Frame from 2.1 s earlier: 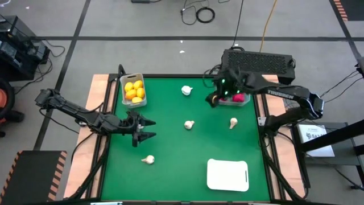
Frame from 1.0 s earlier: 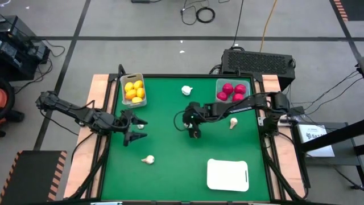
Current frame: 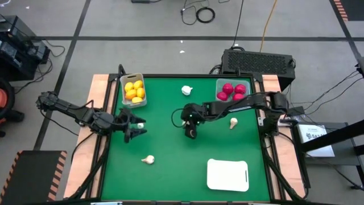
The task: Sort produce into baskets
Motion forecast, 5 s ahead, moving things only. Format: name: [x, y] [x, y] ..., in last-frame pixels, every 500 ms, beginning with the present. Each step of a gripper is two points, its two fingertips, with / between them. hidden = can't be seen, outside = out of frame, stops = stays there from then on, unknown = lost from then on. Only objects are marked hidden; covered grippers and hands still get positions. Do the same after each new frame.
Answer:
garlic bulb: [187, 124] [200, 140] [217, 166] hidden hidden [228, 179] stops
robot's left gripper: [146, 122]/[147, 131] [146, 117]/[149, 122] [150, 124]/[151, 132] [151, 127]/[151, 137] [151, 128]/[151, 137] [140, 122]/[143, 132] [133, 118]/[141, 126] [136, 119]/[144, 126] [137, 122]/[145, 129] [139, 123]/[144, 128] [140, 125]/[143, 127]
robot's right gripper: [184, 127]/[185, 122] [198, 145]/[198, 140] [214, 175]/[217, 171] [226, 175]/[231, 172] [224, 178]/[231, 174] [221, 178]/[231, 171] [213, 162]/[222, 157] [210, 152]/[219, 146] [211, 149]/[220, 143] [210, 144]/[219, 138] [210, 143]/[218, 137]

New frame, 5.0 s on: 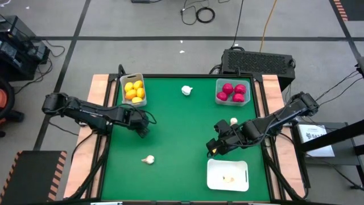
garlic bulb: hidden [156, 129] [178, 149] [202, 169] [219, 171] stops
robot's left gripper: [140, 125]/[143, 127] [155, 128]/[155, 128] [176, 148]/[176, 148] [199, 167]/[199, 167] [219, 172]/[219, 172] [216, 172]/[216, 179] [179, 161]/[178, 169] [143, 156]/[142, 164] [142, 155]/[142, 163] [146, 158]/[145, 165] [148, 163]/[148, 163]
robot's right gripper: [210, 143]/[218, 137] [209, 146]/[217, 140] [208, 157]/[217, 153] [223, 172]/[230, 165] [243, 172]/[248, 162] [243, 172]/[247, 161] [237, 166]/[242, 156] [235, 164]/[240, 154] stops

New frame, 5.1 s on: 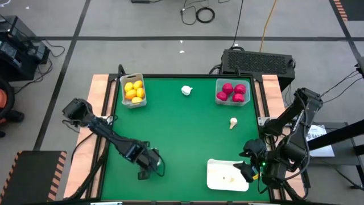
garlic bulb: [218, 173] hidden hidden hidden hidden [232, 170] stops
garlic bulb: hidden hidden [227, 174] [231, 172] [235, 171] [238, 169] stops
garlic bulb: [233, 122] [233, 122] [233, 122] [233, 122] [233, 122] [233, 122] [233, 122] [234, 123] [236, 125] [236, 129] [232, 132]
robot's left gripper: [150, 164]/[150, 164] [195, 162]/[195, 163] [223, 178]/[223, 178] [220, 174]/[221, 177] [217, 166]/[218, 172] [187, 131]/[188, 139] [156, 124]/[158, 131] [159, 135]/[162, 141] stops
robot's right gripper: [234, 165]/[239, 155] [233, 164]/[238, 154] [233, 164]/[239, 155] [234, 163]/[239, 154] [234, 151]/[241, 143] [232, 123]/[242, 117] [232, 117]/[241, 113] [230, 120]/[239, 117] [231, 122]/[240, 120] [232, 127]/[239, 125] [230, 130]/[234, 129]

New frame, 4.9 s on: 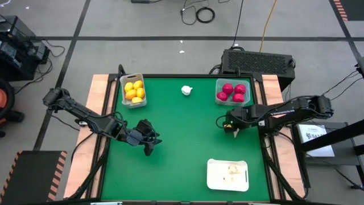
garlic bulb: [235, 130] [217, 138] [221, 165] [222, 172] [220, 169] [220, 169] [220, 169] [220, 169] [220, 169] [220, 169] hidden
white garlic bulb: [187, 90] [187, 90] [187, 90] [187, 90] [187, 90] [187, 90] [187, 90] [187, 91] [188, 94] [189, 97] hidden
robot's left gripper: [160, 136]/[162, 141] [161, 133]/[163, 139] [169, 131]/[169, 138] [170, 131]/[169, 138] [168, 134]/[166, 140] [168, 126]/[168, 132] [168, 114]/[170, 118] [168, 111]/[169, 115] [166, 112]/[168, 116] [166, 117]/[168, 121] [158, 114]/[159, 119]
robot's right gripper: [232, 128]/[237, 127] [214, 135]/[217, 134] [220, 170]/[224, 169] [223, 168]/[228, 167] [218, 161]/[227, 160] [199, 106]/[205, 104] [187, 85]/[192, 82] [182, 89]/[187, 85] [185, 95]/[190, 91] [184, 99]/[189, 95] [185, 116]/[189, 111]

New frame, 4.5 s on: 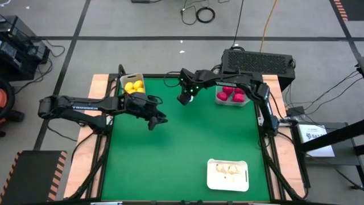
white garlic bulb: [189, 97] hidden hidden hidden hidden hidden [226, 175] stops
robot's left gripper: [166, 117]/[168, 121] [158, 114]/[159, 119] [153, 117]/[152, 123] [153, 118]/[152, 124] [154, 115]/[153, 121] [149, 112]/[148, 118] [130, 98]/[130, 104] [133, 99]/[134, 104] [143, 106]/[143, 109] stops
robot's right gripper: [184, 99]/[189, 95] [185, 116]/[189, 111] [206, 147]/[212, 142] [221, 169]/[227, 165] [218, 174]/[228, 167] [223, 147]/[230, 140] [220, 140]/[222, 137] [212, 127]/[212, 127] [213, 118]/[213, 118] [220, 118]/[220, 118] [224, 116]/[224, 116]

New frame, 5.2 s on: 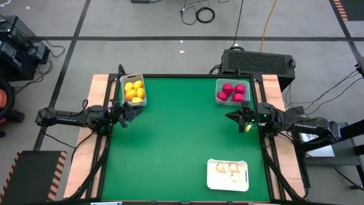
robot's left gripper: [143, 107]/[143, 111] [144, 110]/[145, 114] [144, 113]/[146, 119] stops

